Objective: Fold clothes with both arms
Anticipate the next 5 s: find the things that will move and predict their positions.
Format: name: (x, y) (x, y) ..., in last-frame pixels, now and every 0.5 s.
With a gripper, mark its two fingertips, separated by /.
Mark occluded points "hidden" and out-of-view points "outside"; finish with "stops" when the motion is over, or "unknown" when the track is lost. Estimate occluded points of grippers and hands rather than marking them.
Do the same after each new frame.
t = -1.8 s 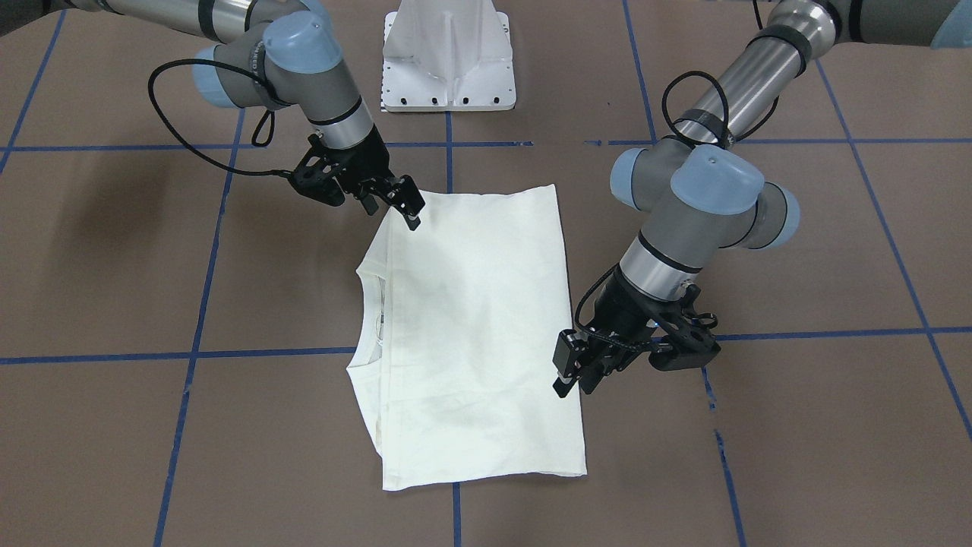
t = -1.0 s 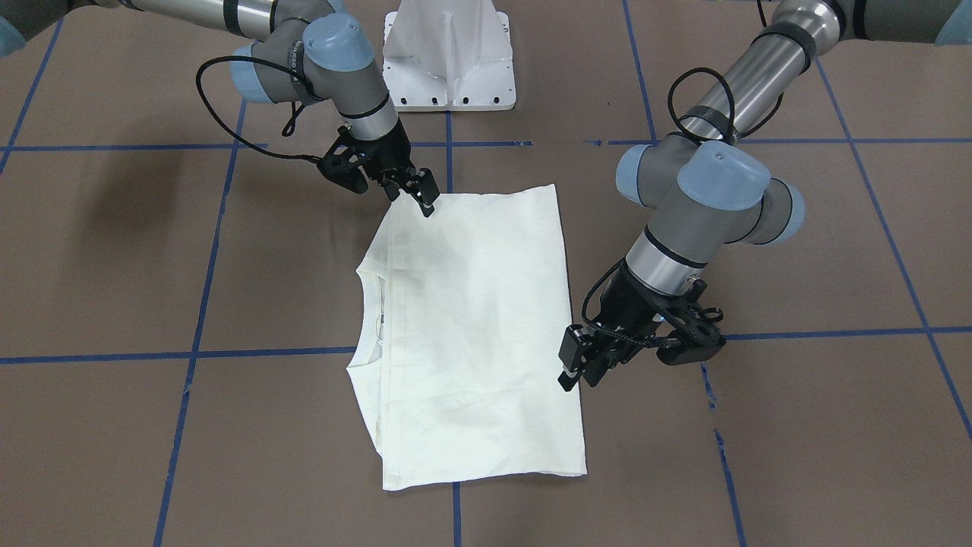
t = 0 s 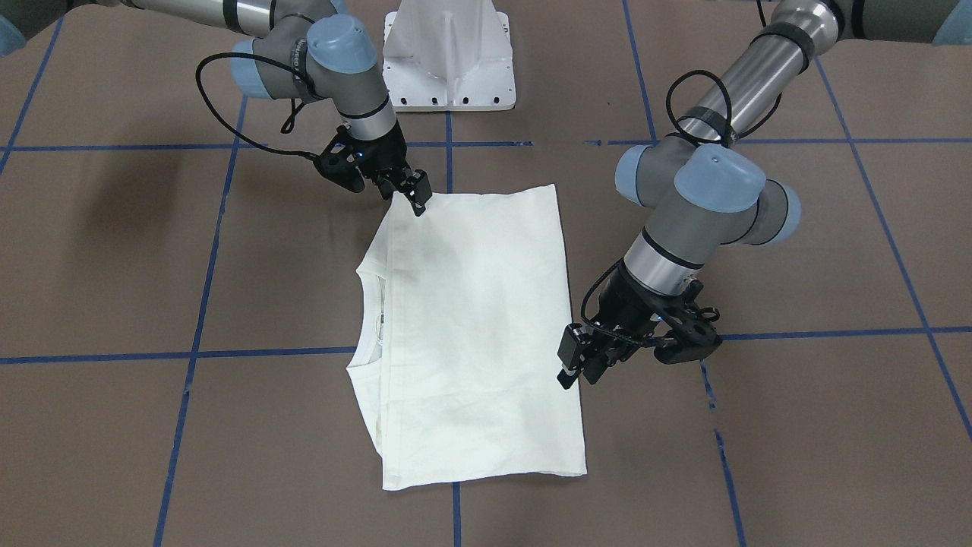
cream white T-shirt: (468, 337) (468, 337) (468, 336) (467, 334) (466, 331) (465, 328) (465, 327) (465, 326) (465, 323) (463, 280) (460, 237)
robot's left gripper: (587, 380)/(562, 384) (592, 379)/(568, 383) (594, 377)/(570, 381) (576, 314)/(555, 317) (556, 225)/(537, 229) (541, 188)/(524, 195) (546, 185)/(529, 194) (549, 185)/(534, 193) (539, 187)/(538, 187) (530, 144)/(529, 144) (522, 90)/(522, 90)
robot's right gripper: (420, 215)/(390, 199) (416, 214)/(396, 205) (408, 208)/(406, 207) (400, 196)/(398, 195) (398, 193)/(396, 193) (398, 194)/(396, 194) (398, 194)/(396, 193) (397, 190)/(395, 189) (396, 190)/(395, 190) (389, 173)/(388, 172) (390, 118)/(389, 117)

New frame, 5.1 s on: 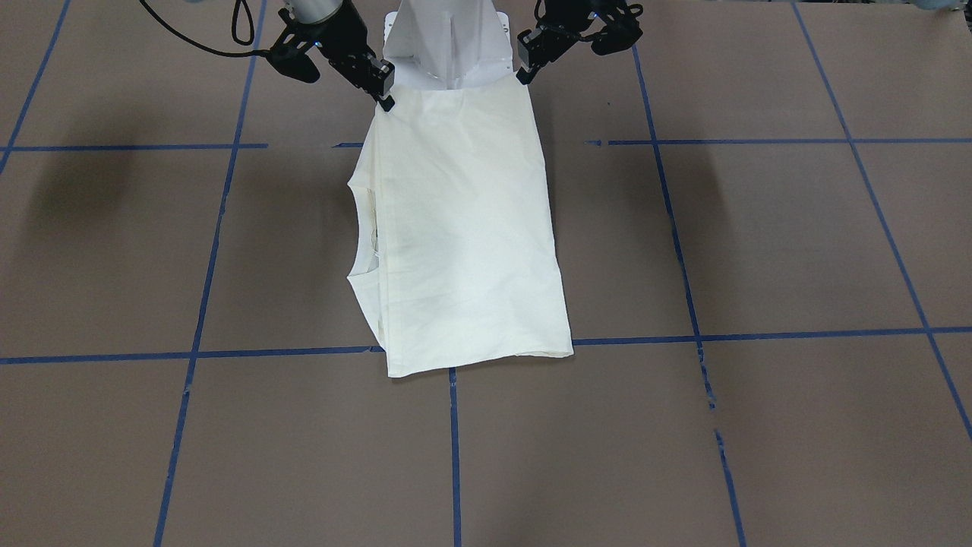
cream white T-shirt: (460, 231) (460, 244) (461, 262) (464, 285) (466, 292) (464, 300) (462, 308) (460, 313) (460, 313) (453, 312) (448, 310)
robot's left gripper: (522, 85)/(521, 85) (525, 101)/(524, 101) (539, 164)/(538, 164) (557, 247)/(556, 247) (567, 305)/(566, 305) (569, 343)/(566, 344) (579, 339)/(561, 342) (569, 301)/(569, 301) (529, 265)/(529, 265) (515, 254)/(514, 254) (508, 226)/(508, 226)
robot's right gripper: (391, 111)/(389, 111) (386, 125)/(384, 124) (383, 204)/(381, 203) (395, 269)/(393, 268) (403, 311)/(401, 309) (400, 335)/(399, 334) (390, 350)/(389, 348) stops

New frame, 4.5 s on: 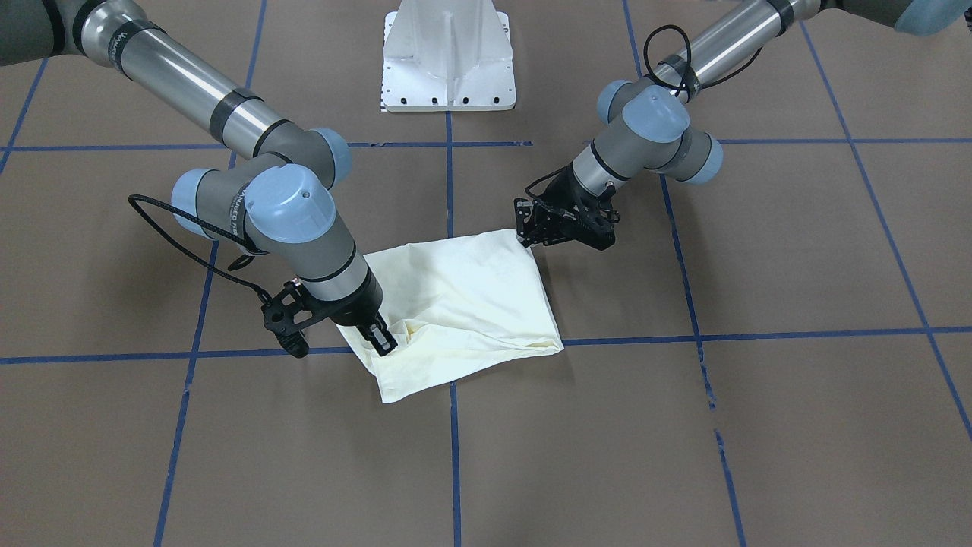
robot's left gripper: (514, 253)/(514, 253) (507, 225)/(507, 225) (505, 187)/(505, 187) (513, 197)/(513, 197) (499, 226)/(499, 226) (511, 245)/(511, 245) (524, 256)/(524, 256) (535, 263)/(535, 263) (556, 276)/(555, 276) (650, 285)/(650, 285) (815, 276)/(793, 271)
robot's right gripper: (389, 351)/(388, 350) (387, 352)/(386, 350) (386, 357)/(379, 349) (374, 376)/(343, 339) (384, 349)/(346, 318) (427, 306)/(403, 293) (420, 316)/(420, 316) (394, 387)/(394, 387) (334, 428)/(334, 428) (202, 391)/(202, 391) (87, 311)/(51, 309)

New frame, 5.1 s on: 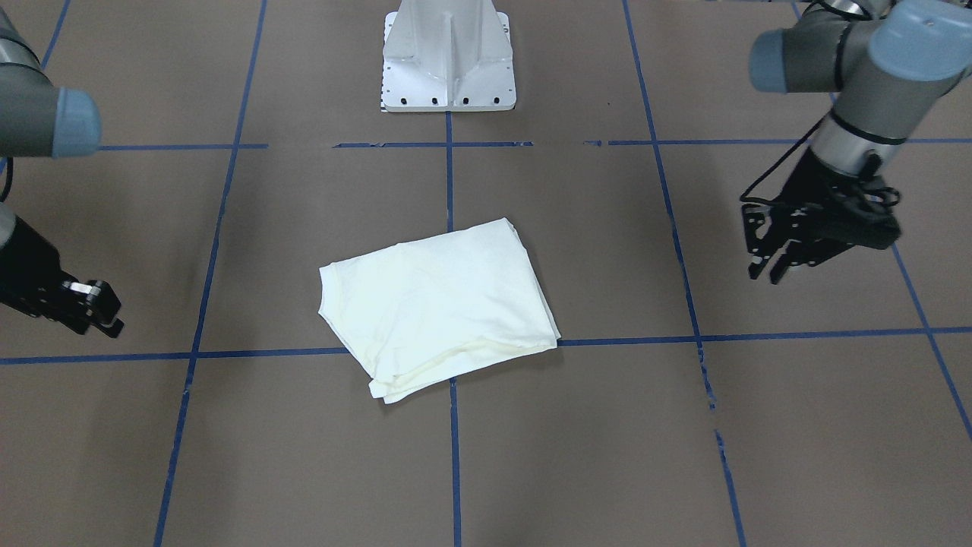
robot's left gripper: (840, 274)/(815, 268) outside/(933, 227) outside outside outside outside outside outside outside stops
robot's right gripper: (71, 300)/(31, 299) outside outside outside outside outside outside stops

